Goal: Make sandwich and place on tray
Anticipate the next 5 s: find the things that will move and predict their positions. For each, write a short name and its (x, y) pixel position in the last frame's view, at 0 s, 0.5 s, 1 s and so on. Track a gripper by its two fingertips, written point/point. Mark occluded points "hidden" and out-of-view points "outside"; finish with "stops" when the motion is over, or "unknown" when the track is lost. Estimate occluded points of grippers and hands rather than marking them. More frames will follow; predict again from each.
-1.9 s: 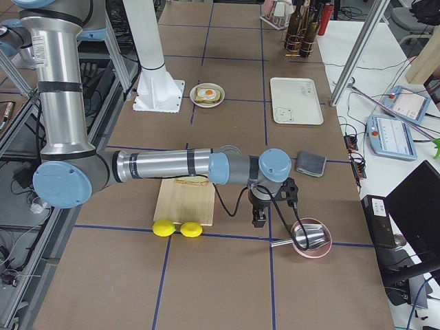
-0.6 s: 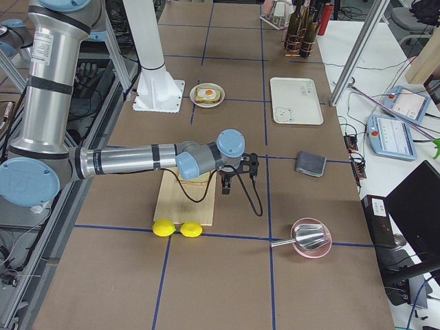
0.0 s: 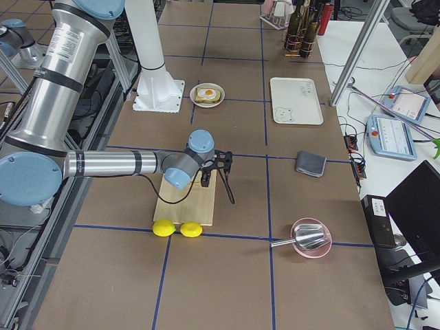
plain bread slice: (192, 177) (192, 177) (192, 177) (192, 177) (192, 177) (192, 176) (200, 151) (208, 126) (212, 108) (211, 95) (210, 90)
robot's right gripper: (210, 164)/(208, 183) (201, 166)/(197, 183) (196, 172)/(193, 187) (196, 176)/(194, 183) (196, 175)/(195, 181) (196, 176)/(196, 178) (195, 169)/(194, 171) (203, 142)/(203, 144) (212, 111)/(212, 113) (209, 99)/(208, 101) (209, 98)/(208, 100)

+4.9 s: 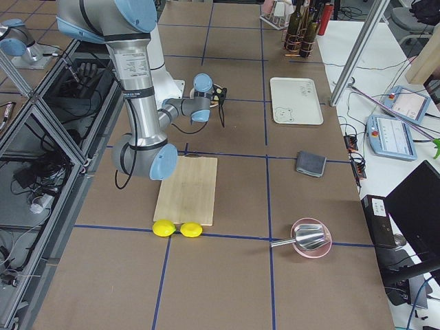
robot's left gripper: outside outside outside (250, 3)/(245, 6) (246, 17)/(243, 19) (233, 37)/(233, 37) (219, 60)/(220, 60) (210, 75)/(211, 79) (206, 80)/(207, 84) (205, 83)/(205, 86) (204, 85)/(205, 87)
robot's right gripper: (209, 98)/(208, 100) (209, 97)/(209, 98) (209, 96)/(209, 98) (212, 86)/(209, 97) (220, 92)/(214, 109) (234, 114)/(228, 132) (240, 131)/(234, 149) (241, 134)/(235, 152) stops

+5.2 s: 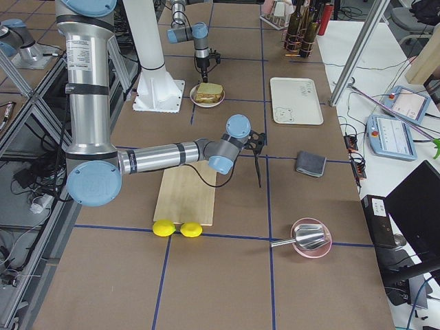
plain bread slice: (210, 89) (226, 88) (242, 86) (263, 87) (283, 88) (293, 89) stops
round white plate: (207, 95) (222, 93) (238, 92) (259, 93) (280, 94) (290, 96) stops
bread slice with fried egg: (208, 95) (222, 93) (237, 92) (258, 93) (279, 94) (289, 96) stops
robot's left gripper: (204, 86)/(204, 87) (205, 85)/(206, 85) (229, 84)/(229, 84) (258, 87)/(259, 87) (271, 89)/(271, 89) (273, 91)/(274, 91) (273, 91)/(275, 91) (263, 80)/(265, 80) (247, 58)/(248, 59) (252, 21)/(252, 23) outside
robot's right gripper: (241, 137)/(236, 155) (241, 136)/(235, 154) (239, 137)/(234, 155) (239, 137)/(233, 156) (239, 137)/(234, 155) (239, 137)/(233, 156) (239, 138)/(234, 156) (241, 139)/(236, 157) (251, 152)/(246, 171) (258, 183)/(258, 206) (255, 196)/(257, 221)

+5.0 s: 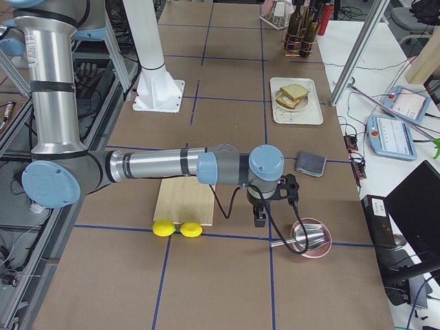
long reacher grabber tool: (395, 114) (395, 114) (395, 114) (395, 114) (395, 114) (395, 114) (395, 114) (395, 113) (395, 111) hidden (384, 111)
robot's right gripper: (255, 196)/(257, 221) (256, 187)/(260, 211) (261, 175)/(267, 197) (253, 170)/(260, 191) (251, 166)/(258, 187) stops

